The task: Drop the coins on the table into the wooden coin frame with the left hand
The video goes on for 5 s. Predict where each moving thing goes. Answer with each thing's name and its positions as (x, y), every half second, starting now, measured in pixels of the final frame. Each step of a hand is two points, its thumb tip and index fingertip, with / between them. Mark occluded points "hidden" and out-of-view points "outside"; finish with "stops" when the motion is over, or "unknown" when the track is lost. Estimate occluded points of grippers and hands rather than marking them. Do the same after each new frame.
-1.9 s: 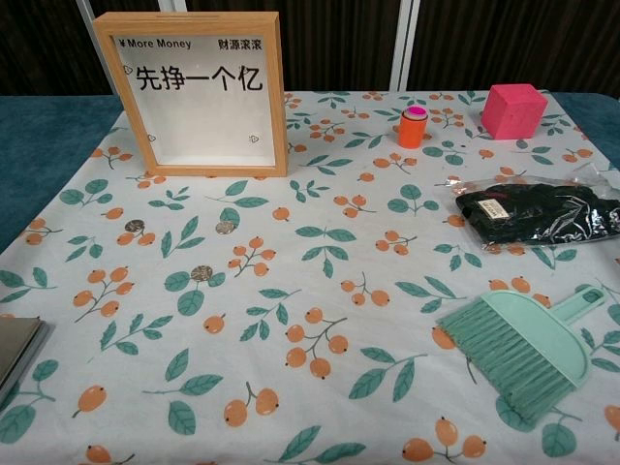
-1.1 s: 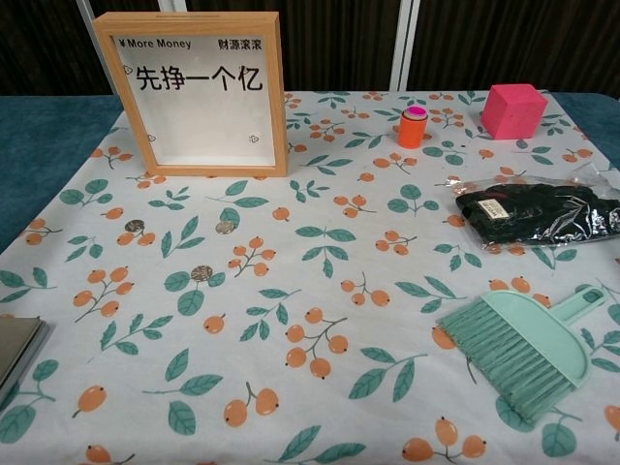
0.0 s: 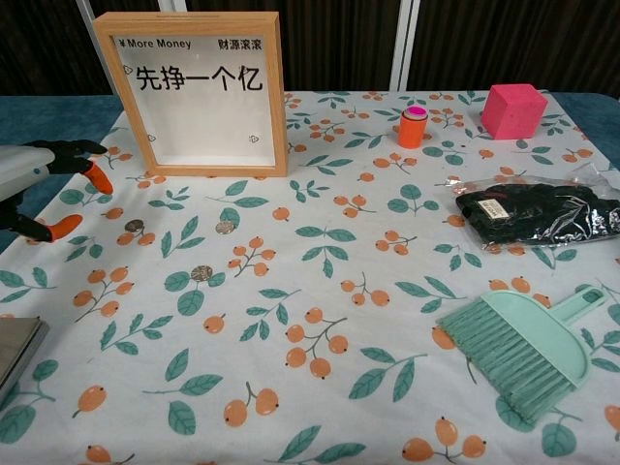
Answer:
silver coin: (135, 226) (135, 226) (135, 226) (134, 227) (127, 228) (121, 224) (119, 171) hidden hidden (181, 1) (187, 7)
five-fingered robot hand: (80, 218)/(109, 192) (103, 225)/(122, 211) (110, 232)/(133, 215) (121, 235)/(140, 223) (120, 235)/(132, 228) (122, 230)/(128, 227) (119, 178)/(126, 175) outside outside (184, 2)/(184, 0) (188, 12)/(193, 3)

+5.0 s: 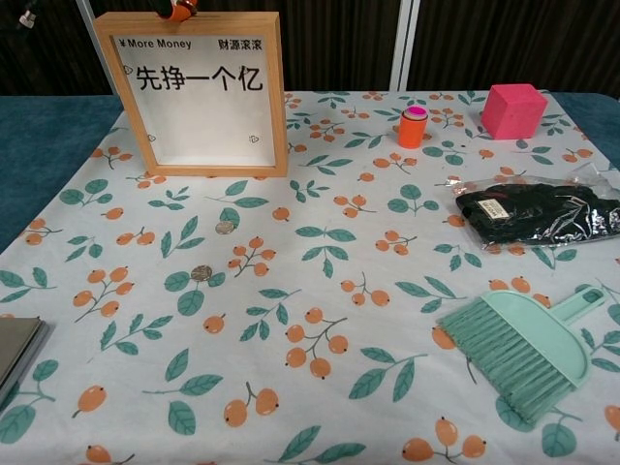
silver coin: (188, 8) (194, 5) (198, 7) (223, 131) (229, 159) stops
silver coin: (225, 228) (225, 228) (225, 228) (225, 228) (225, 228) (225, 228) (225, 228) (225, 228) (225, 228) (219, 230) (205, 230)
five-fingered robot hand: (189, 13)/(194, 4) (195, 8)/(198, 1) (198, 8)/(201, 1) (197, 11)/(198, 1) outside (83, 101)/(98, 80) (167, 210)/(185, 189) (203, 232)/(223, 212) (212, 236)/(234, 216) (215, 239)/(230, 226) (210, 234)/(214, 228)

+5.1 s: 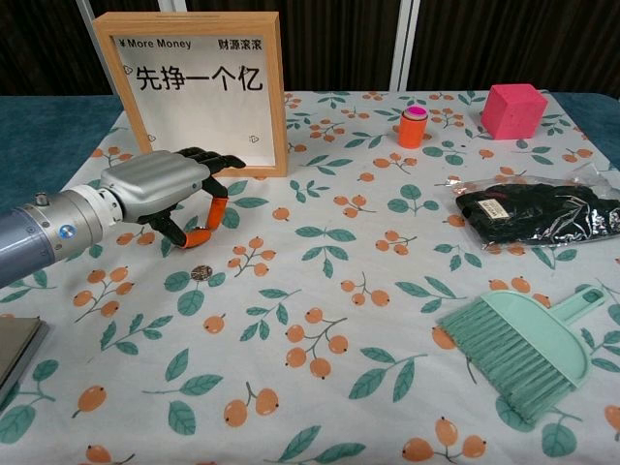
silver coin: (202, 230) (192, 220) (198, 180) (205, 136) hidden hidden hidden hidden (185, 4) (189, 8) (190, 11)
five-fingered robot hand: (209, 233)/(211, 228) (198, 226)/(199, 222) (205, 185)/(207, 180) (214, 140)/(215, 135) outside outside outside outside (187, 1)/(189, 0) (193, 3)/(194, 0) (196, 8)/(196, 2)

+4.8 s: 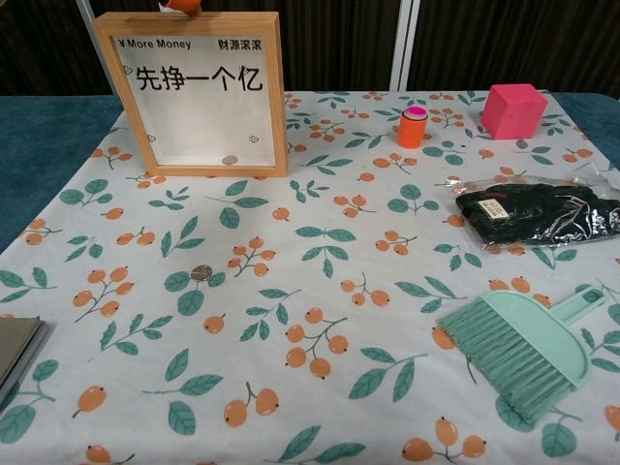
silver coin: (230, 160) (230, 160) (236, 160) (243, 160) stops
silver coin: (192, 10) (186, 14) (179, 80) (173, 158) stops
five-fingered robot hand: (197, 5)/(198, 0) (194, 12)/(194, 5) (185, 9)/(186, 4) (175, 0)/(178, 0) outside (126, 159)/(168, 116) (184, 266)/(223, 226) (180, 265)/(213, 241) (186, 283)/(217, 258) (188, 286)/(212, 266) (190, 288)/(208, 272)

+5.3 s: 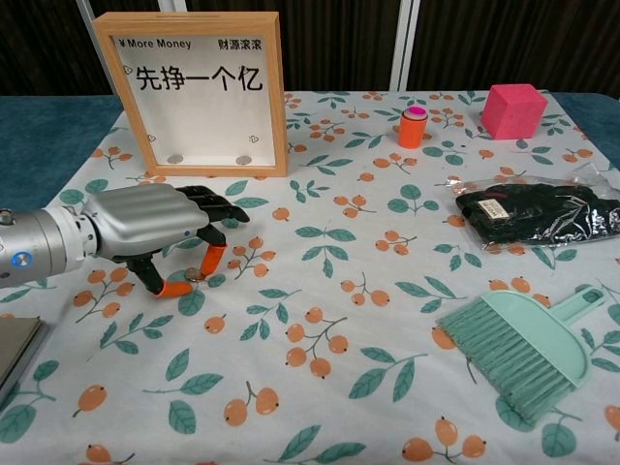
silver coin: (195, 275) (182, 272) (181, 263) (192, 205) (184, 69) hidden hidden hidden (180, 1) (179, 3) (178, 6)
five-fingered robot hand: (191, 288)/(205, 274) (186, 278)/(187, 272) (184, 268)/(185, 263) (191, 208)/(191, 202) (182, 68)/(181, 61) outside outside outside outside (181, 1)/(182, 0) (181, 3)/(182, 0)

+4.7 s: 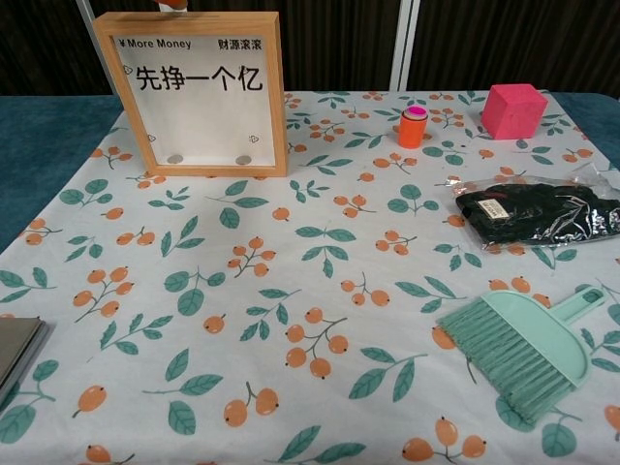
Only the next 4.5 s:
silver coin: (178, 4) (177, 8) (180, 12) (182, 12) (183, 12) (185, 13) (199, 69) (211, 149) (206, 159) (205, 160)
five-fingered robot hand: (181, 1)/(182, 0) (180, 5)/(181, 0) (184, 12)/(184, 5) (186, 13)/(186, 6) (185, 13)/(186, 6) (187, 14)/(188, 6) (190, 14)/(187, 3) (191, 15)/(184, 0) outside outside

